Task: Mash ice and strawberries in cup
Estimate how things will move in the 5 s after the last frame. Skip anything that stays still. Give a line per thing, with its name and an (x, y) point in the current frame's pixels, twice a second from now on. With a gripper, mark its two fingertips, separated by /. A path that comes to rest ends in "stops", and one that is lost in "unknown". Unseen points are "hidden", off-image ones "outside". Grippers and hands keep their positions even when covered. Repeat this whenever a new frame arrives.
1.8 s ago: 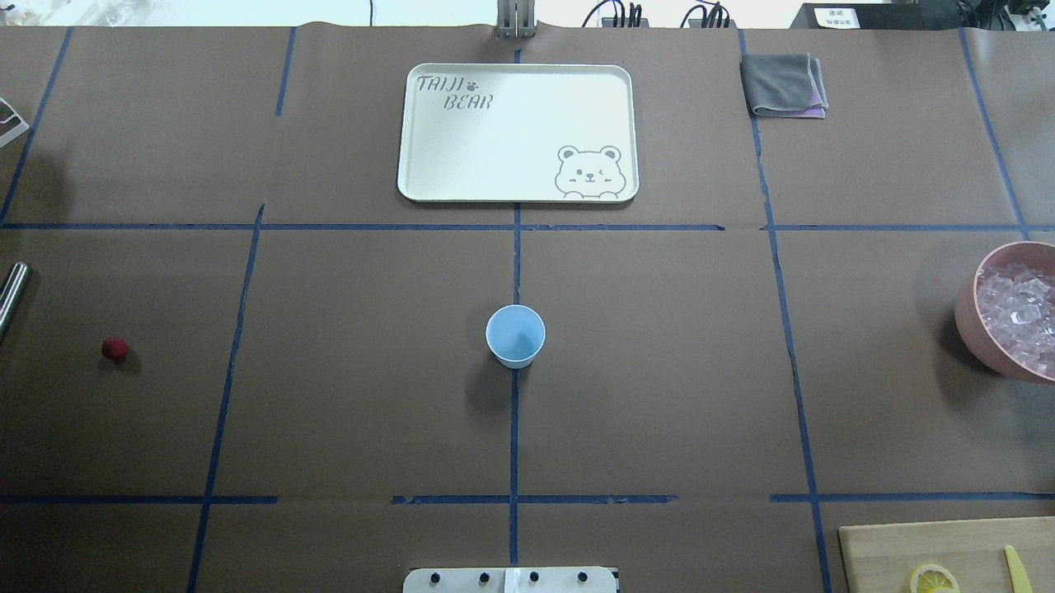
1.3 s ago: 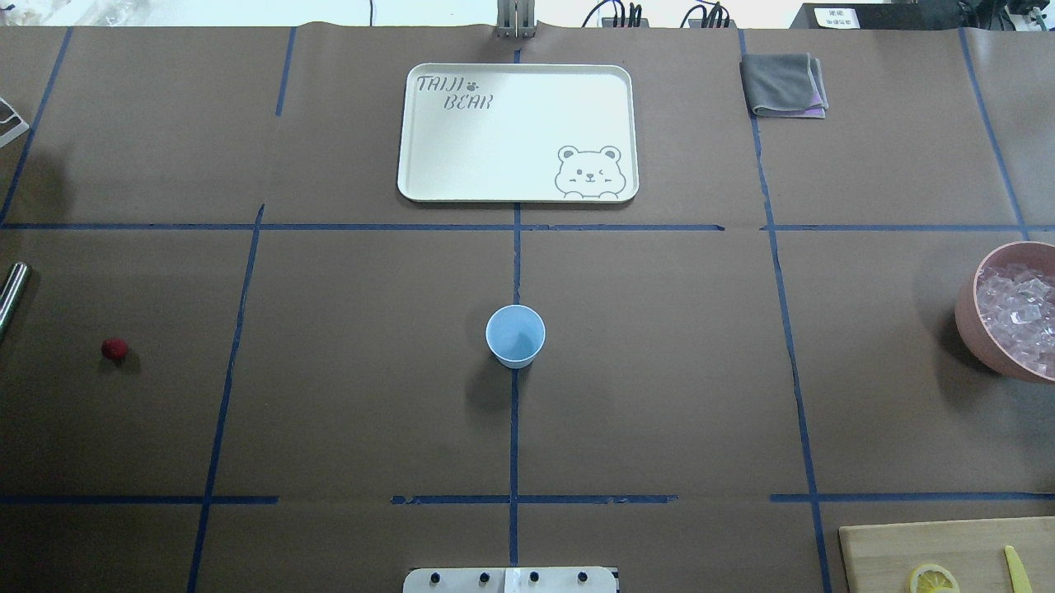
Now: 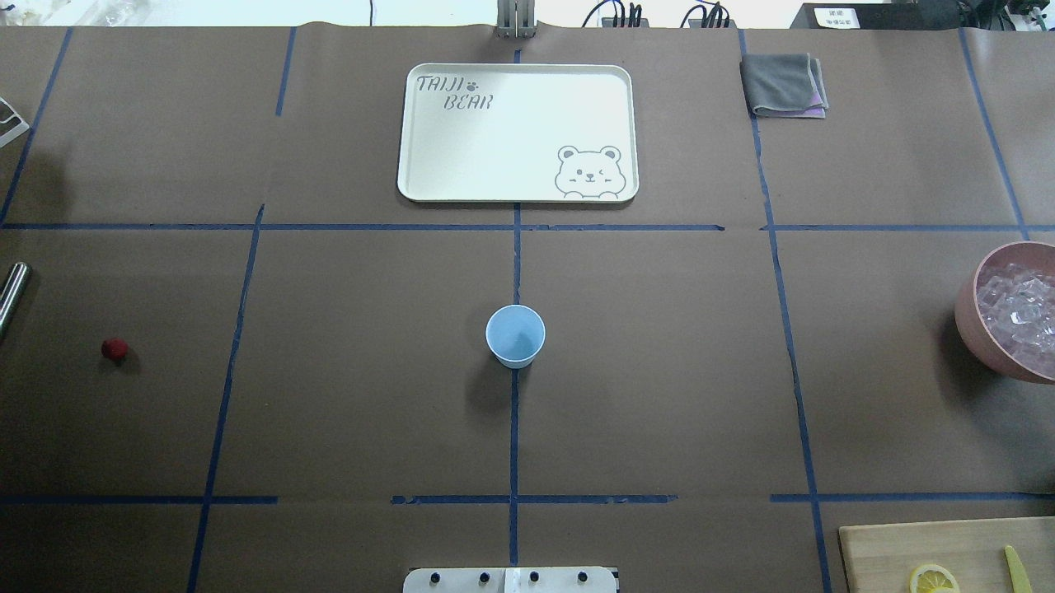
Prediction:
robot's right gripper: outside (1044, 259)/outside (1024, 276)/outside (1020, 287)/outside (1022, 289)/outside (1021, 293)/outside (1021, 294)/outside (1019, 297)/outside (1016, 298)/(1052, 299) (1020, 295)/(1045, 296) (1025, 283)/(1047, 283)

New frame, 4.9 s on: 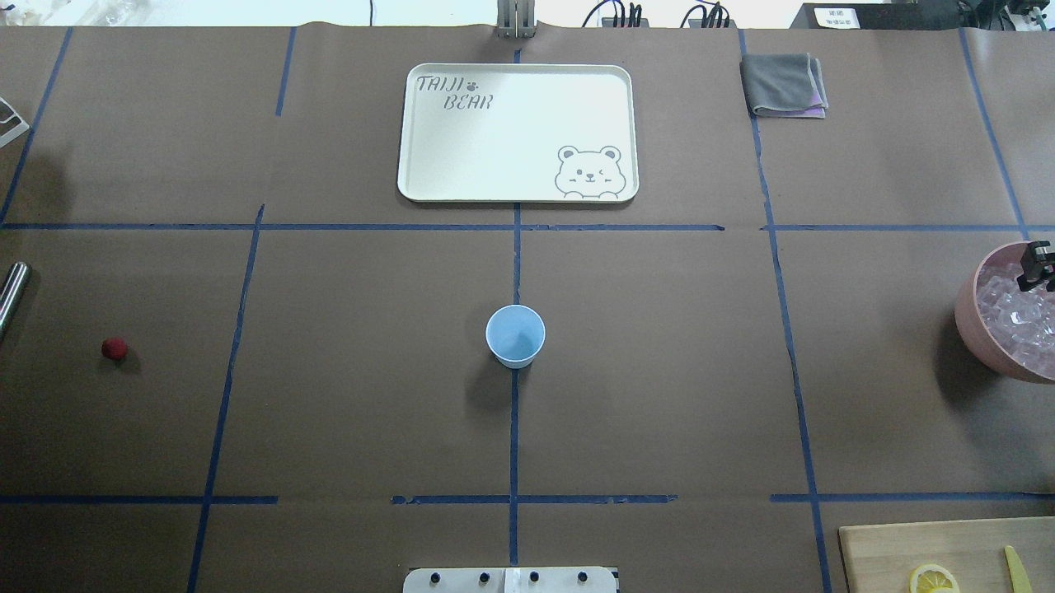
clear ice cube: (1035, 290) (1042, 242) (946, 201) (745, 210) (616, 261) (547, 304) (519, 324) (513, 333) (513, 337) stops
robot's right gripper: (1023, 287)/(1045, 287) (1037, 238)/outside (947, 186)/(969, 186) (734, 205)/(756, 208) (599, 259)/(622, 262) (544, 303)/(567, 303) (513, 324)/(536, 324) (507, 332)/(529, 331) (504, 331)/(528, 330) (486, 321)/(551, 320) (523, 287)/(595, 288)

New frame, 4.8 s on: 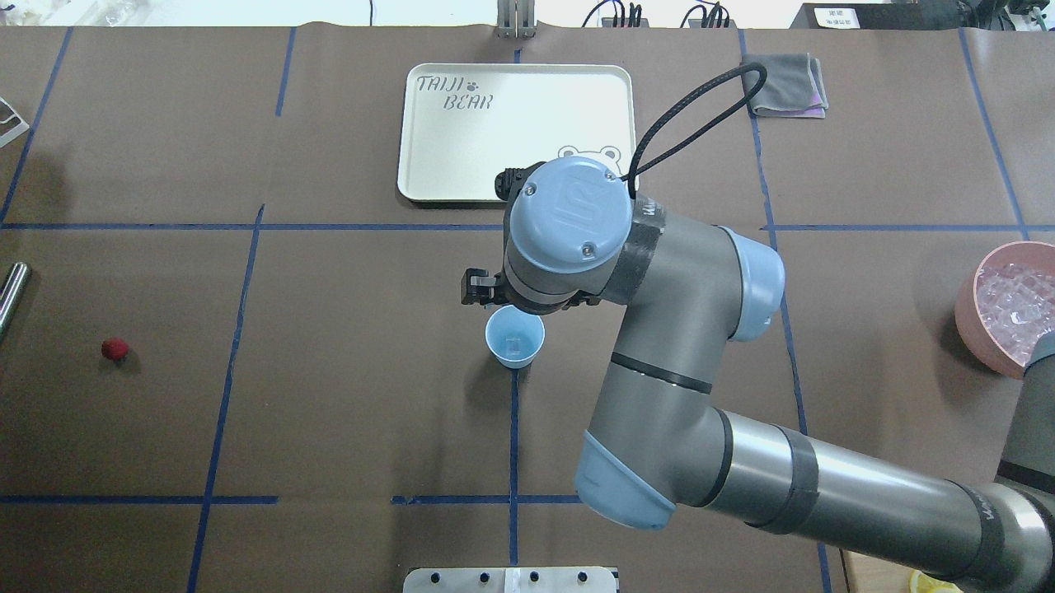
robot's left gripper: outside outside outside outside outside outside/(20, 226) outside/(49, 230) stops
robot's right gripper: (492, 303)/(562, 303) (591, 267)/(664, 269) (769, 253)/(842, 243) (933, 254)/(1002, 229) (1000, 268)/outside (1004, 283)/(1053, 250) (1011, 295)/(1053, 264) (1020, 305)/(1053, 277) (1022, 311)/(1053, 283) (1020, 315)/(1050, 290) (1012, 322)/(1041, 297)

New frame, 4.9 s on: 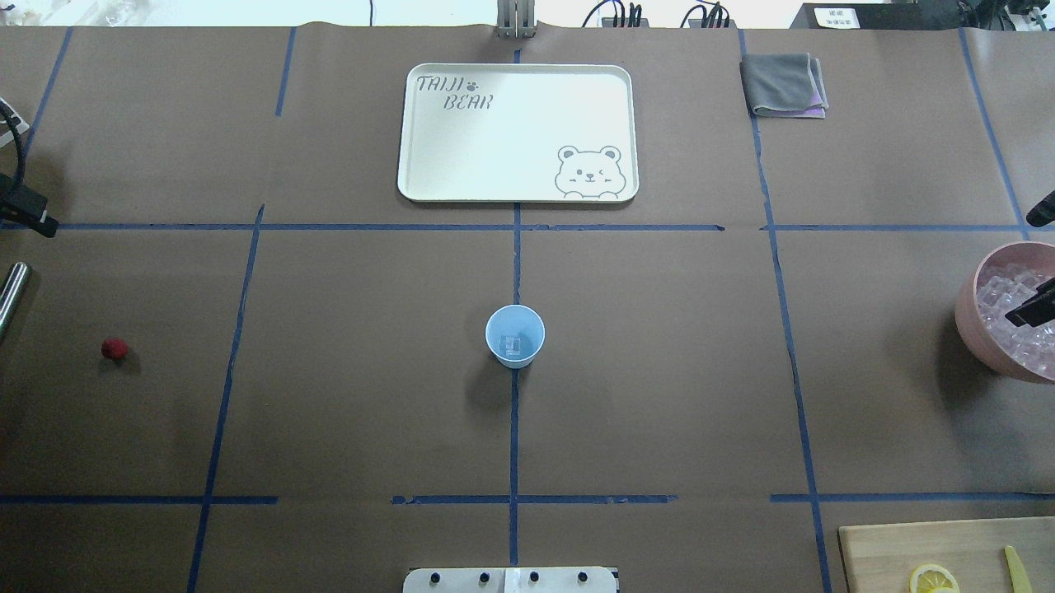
clear ice cube: (1015, 324) (1015, 324) (1015, 324) (1015, 324) (1015, 324) (1015, 324) (1015, 324) (1013, 319) (1001, 294) (983, 262) (799, 241)
robot's right gripper: (1014, 321)/(1042, 296) (1013, 325)/(1039, 302) (1012, 324)/(1036, 303) (1010, 325)/(1032, 306) (1009, 328)/(1030, 310) (1011, 331)/(1032, 312) (1013, 332)/(1033, 314) (1013, 327)/(1026, 315) (1011, 312)/(1024, 300) (979, 273)/(993, 262) (811, 249)/(829, 243)

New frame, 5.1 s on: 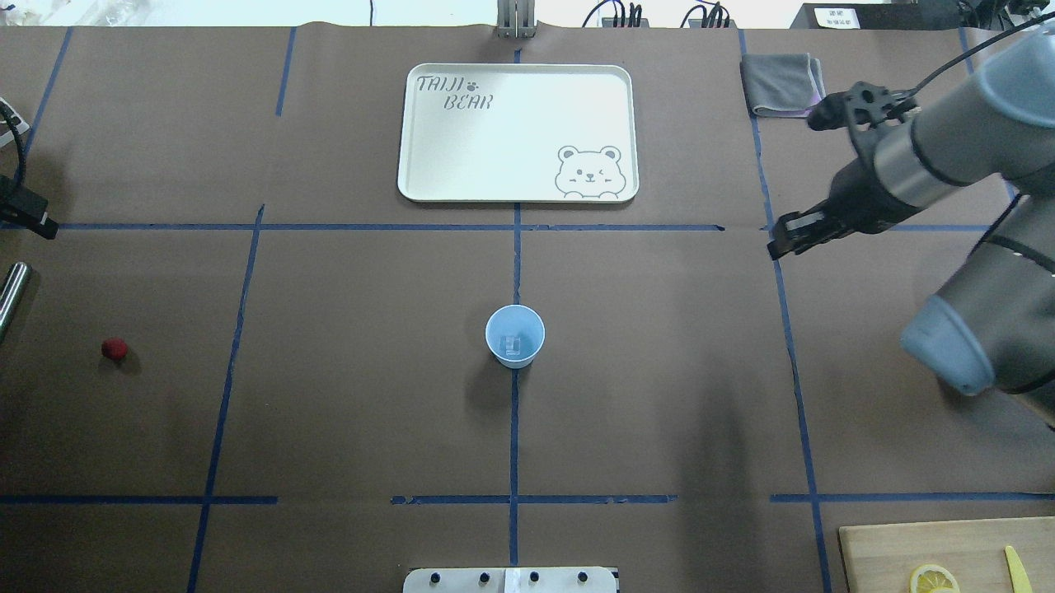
clear ice cube: (776, 239) (627, 282) (521, 314) (511, 323) (508, 328) (514, 335) (521, 343) stops
robot's right gripper: (785, 252)/(803, 247) (610, 288)/(633, 287) (535, 326)/(558, 326) (515, 325)/(538, 325) (507, 325)/(530, 325) (497, 326)/(532, 326) (482, 319)/(548, 319) (570, 296)/(645, 289) (763, 273)/(840, 253) (940, 276)/(1007, 247) (1048, 303)/outside

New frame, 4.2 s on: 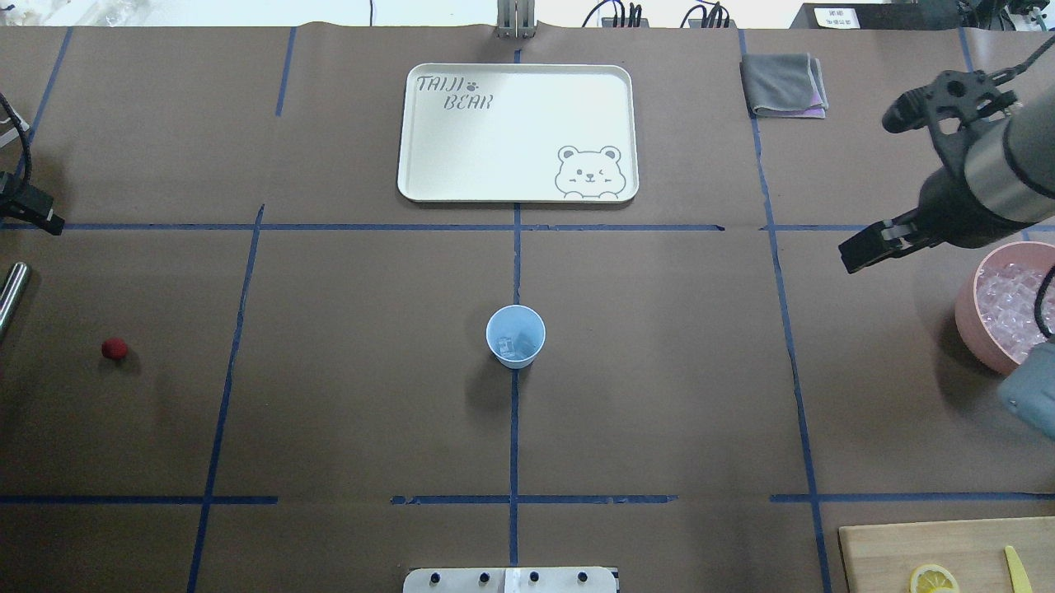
robot's right gripper: (847, 266)/(921, 242) (1000, 288)/outside outside outside outside outside outside outside (1045, 335)/outside stops

